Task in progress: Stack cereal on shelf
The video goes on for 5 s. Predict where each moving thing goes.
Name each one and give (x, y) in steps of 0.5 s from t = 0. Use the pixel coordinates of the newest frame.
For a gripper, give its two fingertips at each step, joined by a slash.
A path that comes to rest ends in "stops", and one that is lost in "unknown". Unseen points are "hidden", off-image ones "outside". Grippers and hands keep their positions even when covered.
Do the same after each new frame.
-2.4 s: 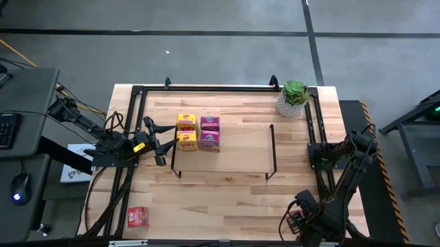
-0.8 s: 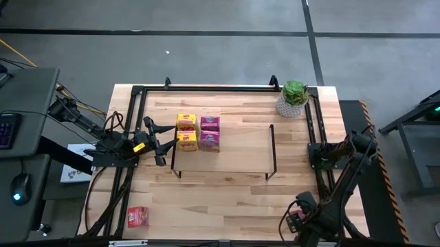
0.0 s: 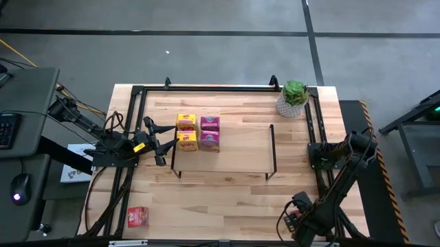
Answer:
red cereal box: (300, 218) (299, 218) (273, 221) (251, 189) (237, 133) hidden hidden (242, 127) (252, 130) hidden hidden
robot's right gripper: (299, 220)/(314, 214) (300, 224)/(310, 219) (286, 231)/(290, 225) (243, 180)/(245, 170) (244, 137)/(246, 130) (239, 136)/(238, 129) (238, 132)/(239, 125) (243, 127)/(245, 120) (260, 134)/(261, 127) (251, 133)/(252, 126) (248, 132)/(249, 125)

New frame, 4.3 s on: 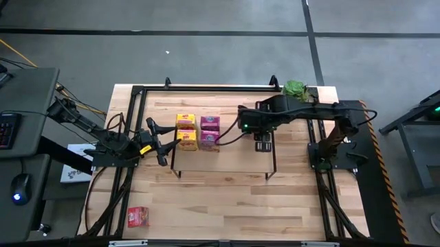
robot's left gripper: (177, 128)/(181, 139) (177, 128)/(181, 139) (177, 128)/(181, 139) (178, 130)/(181, 141) (177, 129)/(180, 140) (177, 129)/(180, 140) (177, 130)/(180, 142) (175, 146)/(173, 159) (182, 162)/(180, 175) (160, 221)/(149, 235) (148, 227)/(138, 239)
robot's right gripper: (256, 134)/(256, 127) (250, 133)/(250, 126) (248, 133)/(249, 126) (246, 136)/(247, 128) (244, 139)/(244, 126) (243, 136)/(242, 124) (236, 127)/(236, 113) (246, 139)/(246, 124) (256, 151)/(255, 137) (259, 163)/(256, 149) (259, 164)/(256, 150)

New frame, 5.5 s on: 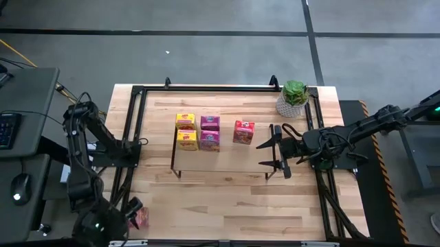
red cereal box: (138, 217) (138, 217) hidden hidden hidden (138, 217) (138, 217) (139, 217) (143, 218) (161, 215) (165, 217)
robot's left gripper: (138, 230)/(127, 240) (137, 236)/(125, 245) (147, 229)/(137, 239) (138, 239)/outside (132, 235)/(136, 245) (122, 230)/(127, 239) (126, 223)/(130, 232) (130, 221)/(134, 232) (141, 217)/(142, 228) (158, 205)/(159, 216) (177, 202)/(175, 213)

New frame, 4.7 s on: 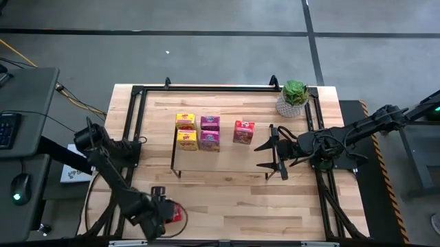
red cereal box: (169, 214) (162, 220) (181, 215) (201, 203) stops
yellow cereal box: (186, 124) (186, 124) (186, 124) (188, 117) (194, 106) (200, 100) stops
robot's left gripper: (166, 206)/(165, 217) (177, 205)/(175, 216) (194, 205)/(190, 215) (222, 190)/(216, 199) (197, 230)/(189, 239) (173, 235)/outside (169, 195)/(166, 205) (169, 196)/(165, 205) (176, 185)/(175, 194) (184, 211)/(182, 224) (191, 207)/(192, 209)

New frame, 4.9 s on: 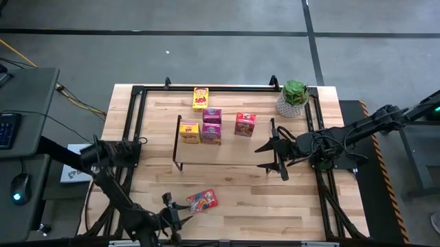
red cereal box: (202, 201) (202, 201) (195, 204) (188, 208) (192, 205) (198, 201) (197, 203) stops
robot's left gripper: (191, 207)/(193, 215) (190, 205)/(190, 205) (188, 208)/(188, 208) (184, 208)/(184, 208) (188, 209)/(188, 209) (189, 208)/(189, 208) (191, 206)/(191, 206) (188, 210)/(188, 210) (189, 210)/(189, 213) (202, 201)/(197, 217) (204, 191)/(196, 209)
robot's right gripper: (257, 166)/(255, 153) (257, 166)/(255, 152) (257, 166)/(255, 153) (257, 166)/(255, 152) (257, 165)/(255, 152) (257, 165)/(255, 152) (254, 167)/(252, 153) (242, 197)/(234, 184) (239, 199)/(230, 186) (255, 207)/(244, 193) (264, 217)/(252, 203)

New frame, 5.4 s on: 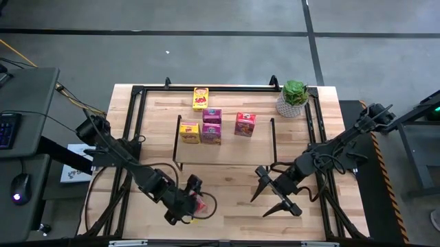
red cereal box: (196, 204) (196, 205) (197, 206) (200, 205) (205, 195) (207, 190) (212, 187) (214, 186) (218, 182) (227, 171) (235, 159)
robot's left gripper: (203, 196)/(192, 212) (204, 196)/(194, 210) (201, 198)/(195, 207) (201, 202)/(196, 208) (203, 187)/(202, 196) (205, 184)/(205, 193) (208, 180)/(208, 188) (210, 181)/(209, 189) (213, 179)/(212, 193) (193, 182)/(191, 197) (180, 182)/(180, 194)
robot's right gripper: (263, 217)/(252, 203) (258, 212)/(248, 198) (258, 212)/(248, 198) (255, 209)/(246, 195) (234, 204)/(229, 189) (220, 196)/(219, 181) (217, 191)/(217, 176) (217, 193)/(216, 178) (217, 189)/(216, 181) (237, 171)/(238, 163) (244, 165)/(245, 156)

